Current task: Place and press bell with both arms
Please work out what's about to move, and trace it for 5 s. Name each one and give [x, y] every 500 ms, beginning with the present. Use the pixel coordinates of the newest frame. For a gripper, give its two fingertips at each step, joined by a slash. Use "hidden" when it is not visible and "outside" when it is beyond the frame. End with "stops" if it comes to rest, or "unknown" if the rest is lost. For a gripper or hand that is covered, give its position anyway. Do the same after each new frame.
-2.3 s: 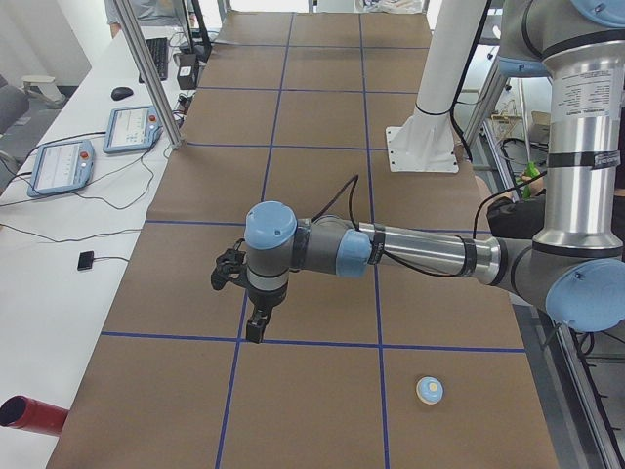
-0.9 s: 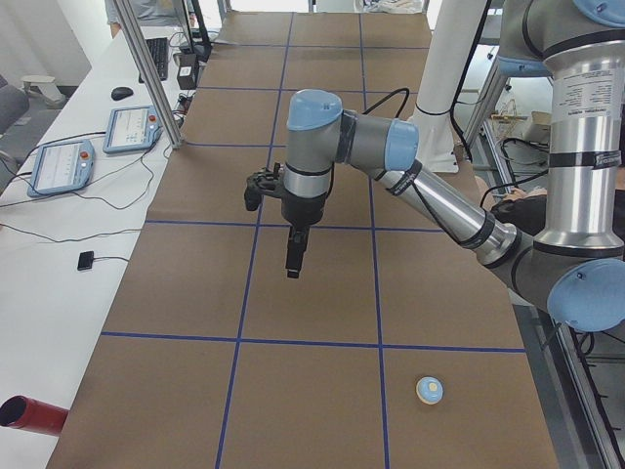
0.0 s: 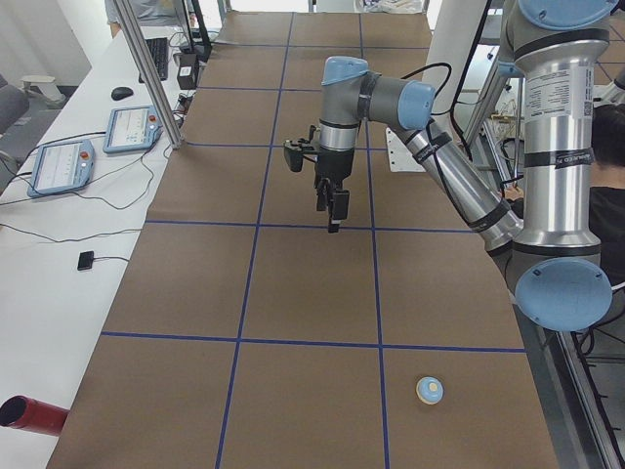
robot's left gripper: [336, 231]/[324, 212] [358, 233]/[338, 223] [396, 244]/[368, 242] [420, 266]/[388, 269] [434, 306]/[401, 309] [441, 349]/[408, 350] [443, 363]/[410, 365] [443, 372]/[410, 374] [444, 381]/[410, 382] [444, 385]/[411, 386] [445, 389]/[411, 390]

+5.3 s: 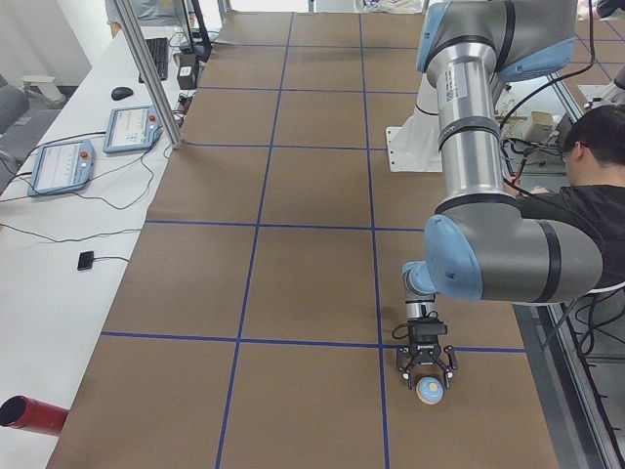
blue and cream bell: [430, 390] [432, 391] [435, 390] [438, 375] [441, 360] [426, 342] [376, 308] [302, 247] [264, 193] [255, 156] [262, 138]
robot's left gripper: [446, 390]/[412, 390] [447, 393]/[414, 393] [447, 398]/[423, 398] [452, 402]/[426, 402] [457, 373]/[430, 373] [444, 352]/[419, 352] [369, 314]/[348, 309] [293, 255]/[282, 247] [256, 193]/[251, 184] [251, 156]/[253, 144] [253, 142]/[258, 130]

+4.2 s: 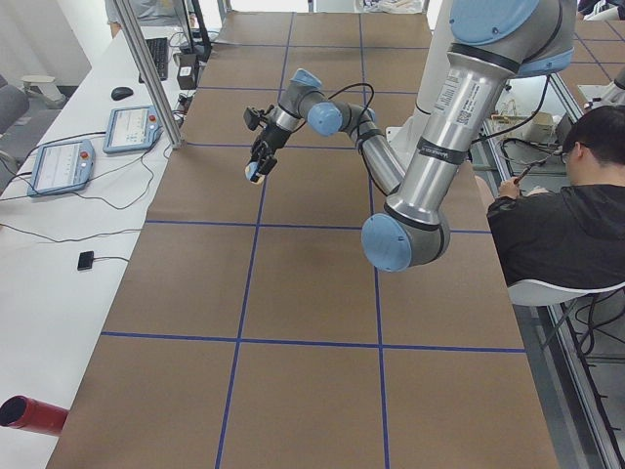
blue and cream bell: [255, 173] [256, 146] [266, 134] [273, 132] [276, 135] [277, 135] [277, 135] [279, 138] [281, 142] stops
robot's left gripper: [252, 175]/[249, 164] [250, 149]/[254, 137] [259, 139]/[264, 127] [270, 135]/[274, 124] [271, 141]/[274, 130] [272, 144]/[275, 134] [272, 141]/[275, 131] [272, 140]/[277, 126] [256, 134]/[262, 119] [231, 153]/[239, 137] [212, 195]/[221, 176]
robot's right gripper: [310, 6]/outside [310, 7]/[308, 0] [310, 7]/[308, 1] [310, 7]/[308, 1] [310, 7]/[308, 1] [310, 8]/[308, 1] [310, 7]/[308, 1] [309, 7]/[307, 1] [308, 6]/outside [304, 11]/[304, 5] [289, 26]/[288, 20]

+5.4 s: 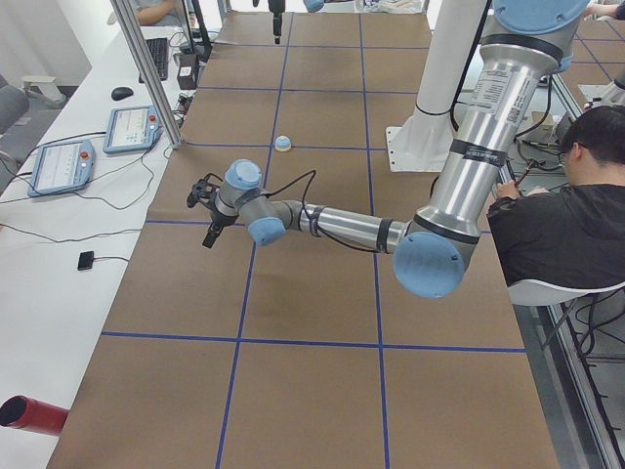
robot's left gripper: [208, 241]/[220, 220] [201, 300]/[219, 275] [206, 335]/[226, 309] [214, 347]/[234, 320] [214, 349]/[235, 321] [219, 354]/[240, 327] stops
robot's right gripper: [279, 45]/[280, 38] [281, 70]/[283, 61] [282, 93]/[285, 84] [282, 110]/[284, 106] [281, 123]/[281, 123] [281, 132]/[281, 132] [281, 136]/[281, 136] [281, 137]/[281, 137] [281, 138]/[281, 138] [281, 139]/[281, 139] [275, 127]/[275, 127]

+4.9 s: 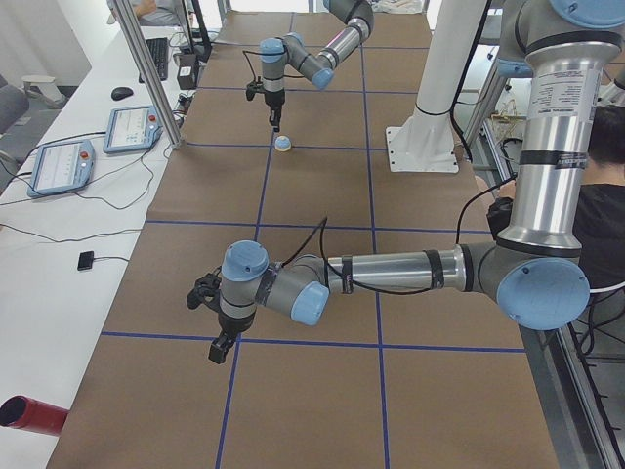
robot's left gripper: [221, 359]/[242, 330] [220, 359]/[241, 329] [236, 341]/[255, 310] [256, 327]/[273, 296] [275, 341]/[289, 308] [286, 345]/[298, 311] [289, 345]/[300, 311] [291, 348]/[302, 313] stops
robot's right gripper: [277, 133]/[277, 133] [271, 101]/[274, 96] [276, 67]/[278, 56] [283, 39]/[282, 30] [304, 15]/[301, 8] [321, 13]/[320, 7] [324, 14]/[322, 8] [320, 13]/[318, 6] stops

